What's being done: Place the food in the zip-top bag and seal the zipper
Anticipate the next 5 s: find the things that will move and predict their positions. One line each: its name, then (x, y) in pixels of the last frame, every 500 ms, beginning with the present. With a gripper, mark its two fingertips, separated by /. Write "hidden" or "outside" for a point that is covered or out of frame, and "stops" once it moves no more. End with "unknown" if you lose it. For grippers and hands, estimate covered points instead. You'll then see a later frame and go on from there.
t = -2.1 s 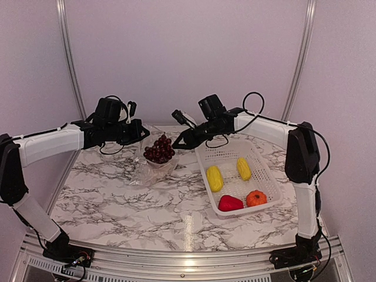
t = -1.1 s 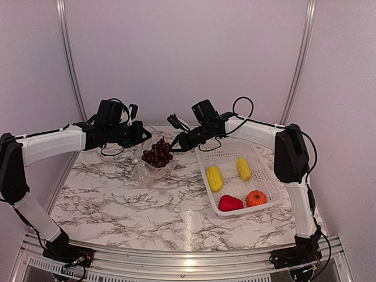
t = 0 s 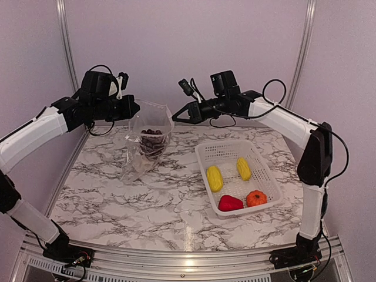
clear zip-top bag: (146, 138) (152, 144) (150, 145) (150, 146) (148, 145) (142, 143) (138, 148) stops
bunch of dark red grapes: (152, 143) (154, 161) (153, 162) (152, 163) (150, 163) (140, 165) (128, 169) (129, 171) stops
yellow corn cob: (214, 178) (214, 178) (214, 178) (214, 178) (214, 178) (214, 178) (214, 178) (214, 178) (215, 178) (216, 176) (222, 154)
robot's left gripper: (138, 109)/(138, 108) (143, 120)/(143, 120) (145, 121)/(145, 121) (145, 123)/(146, 123) (139, 126)/(143, 126) (134, 107)/(134, 107) (136, 124)/(136, 125) (135, 126)/(135, 126) stops
robot's right gripper: (174, 119)/(174, 119) (173, 123)/(174, 123) (164, 129)/(166, 116) (157, 159)/(157, 147) (156, 144)/(156, 144) (153, 137)/(155, 122) (203, 136)/(205, 126) (215, 164)/(221, 157) (212, 173)/(220, 170) (211, 173)/(217, 171) (218, 148)/(224, 146)

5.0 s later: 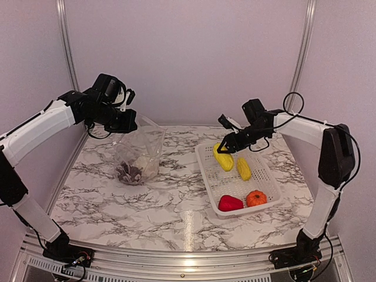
yellow corn cob: (223, 157) (208, 110) (178, 111) (159, 117) (152, 129) (147, 143) (147, 166) (144, 170) (144, 170) (144, 164) (146, 168)
robot's left gripper: (136, 128)/(136, 128) (138, 127)/(138, 127) (139, 129)/(139, 129) (140, 130)/(140, 130) (139, 129)/(139, 129) (137, 130)/(137, 129) (138, 130)/(138, 130) (136, 131)/(136, 131) (135, 132)/(136, 132) (126, 124)/(134, 123) (126, 131)/(127, 131)
robot's right gripper: (218, 151)/(224, 149) (204, 105)/(209, 101) (168, 101)/(172, 96) (155, 114)/(158, 109) (149, 125)/(152, 120) (151, 136)/(155, 125) (153, 157)/(153, 145) (151, 166)/(149, 149) (152, 178)/(149, 161) (148, 162)/(148, 162) (157, 169)/(155, 159)

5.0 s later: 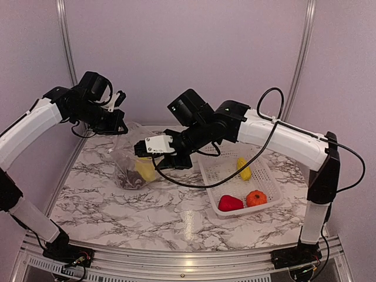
yellow corn cob: (243, 169) (243, 169) (243, 169) (244, 169) (243, 169) (242, 167) (230, 153) (203, 120) (162, 122) (143, 139) (137, 147)
robot's right gripper: (157, 169)/(155, 158) (213, 140)/(215, 128) (238, 148)/(244, 143) (239, 163)/(246, 158) (237, 167)/(246, 161) (234, 173)/(242, 167) (226, 145)/(232, 140) (202, 112)/(205, 106) (152, 130)/(152, 120) (136, 149)/(136, 138) (134, 147)/(136, 137)

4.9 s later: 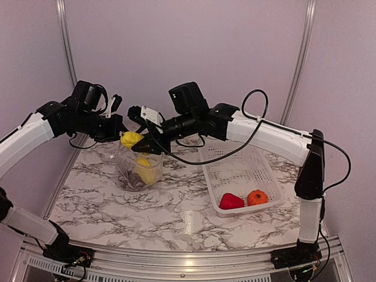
yellow corn cob: (136, 143) (139, 174) (133, 180) (133, 180) (133, 179) (133, 180) (133, 180) (134, 183) stops
red bell pepper: (231, 202) (231, 202) (231, 202) (231, 202) (231, 202) (231, 202) (231, 202) (231, 203) (228, 192) (213, 153) (179, 139)
robot's right gripper: (134, 149)/(135, 138) (135, 152)/(138, 137) (149, 145)/(150, 130) (198, 160)/(199, 146) (225, 182)/(227, 164) (233, 199)/(234, 183) (233, 209)/(233, 192) (232, 210)/(233, 198) (229, 198)/(230, 187) (215, 160)/(216, 149) (177, 141)/(177, 128)

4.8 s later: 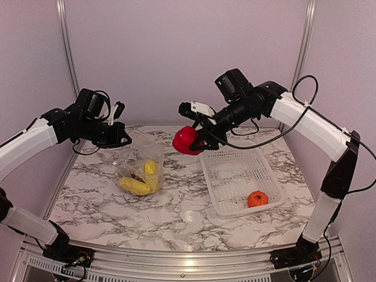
red bell pepper: (188, 140) (166, 137) (146, 137) (140, 147) (143, 176) (142, 175) (142, 174) (142, 173) (141, 173) (142, 176) (143, 179)
robot's right gripper: (191, 148)/(191, 135) (168, 135)/(169, 122) (149, 144)/(149, 132) (141, 155)/(144, 140) (139, 170)/(142, 148) (141, 168)/(144, 145) (156, 153)/(161, 126) (213, 164)/(218, 142) (241, 183)/(249, 166) (252, 200)/(258, 184) (254, 207)/(260, 192)

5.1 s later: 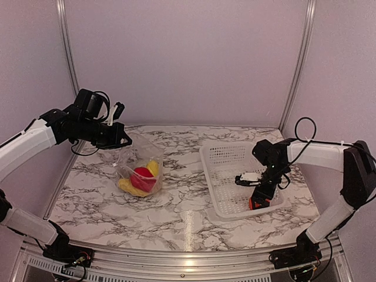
small orange pumpkin: (259, 203) (254, 188) (243, 167) (210, 148) (172, 145) (153, 149) (139, 155) (143, 158) (148, 162) (149, 164) (148, 166)
robot's right gripper: (254, 209)/(260, 194) (253, 204)/(258, 192) (240, 173)/(245, 161) (207, 155)/(211, 140) (170, 149)/(172, 130) (144, 166)/(145, 147) (135, 164)/(139, 145) (135, 168)/(141, 145) (147, 163)/(144, 135) (157, 178)/(154, 165) (156, 183)/(154, 175)

